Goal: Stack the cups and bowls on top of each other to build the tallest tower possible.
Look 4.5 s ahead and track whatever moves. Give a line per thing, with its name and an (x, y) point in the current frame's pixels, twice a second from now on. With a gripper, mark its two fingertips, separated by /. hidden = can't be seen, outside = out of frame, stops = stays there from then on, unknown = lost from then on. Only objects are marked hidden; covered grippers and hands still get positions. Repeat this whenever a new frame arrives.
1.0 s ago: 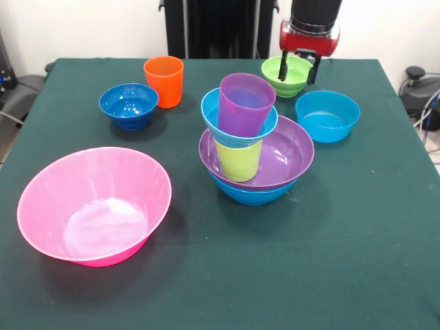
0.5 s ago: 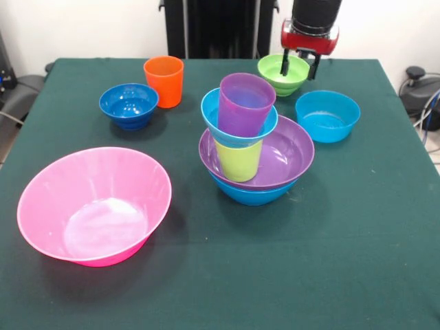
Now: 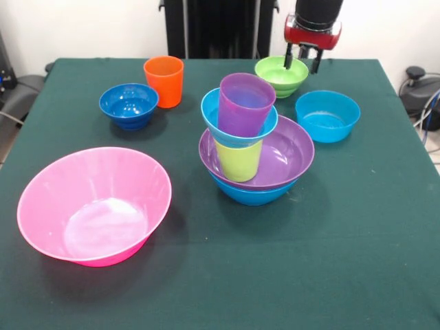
green bowl: (281, 76) (281, 76) (280, 76) (273, 72) (265, 75) (273, 64) (281, 55) (304, 42) (324, 49) (331, 29)
gripper: (312, 72)/(292, 68) (314, 77)/(295, 73) (307, 77)/(297, 75) (296, 72)/(295, 72) (288, 76)/(288, 76) (296, 71)/(296, 71) (316, 47)/(316, 47) (344, 41)/(344, 41) (361, 44)/(361, 44) (378, 17)/(378, 17)

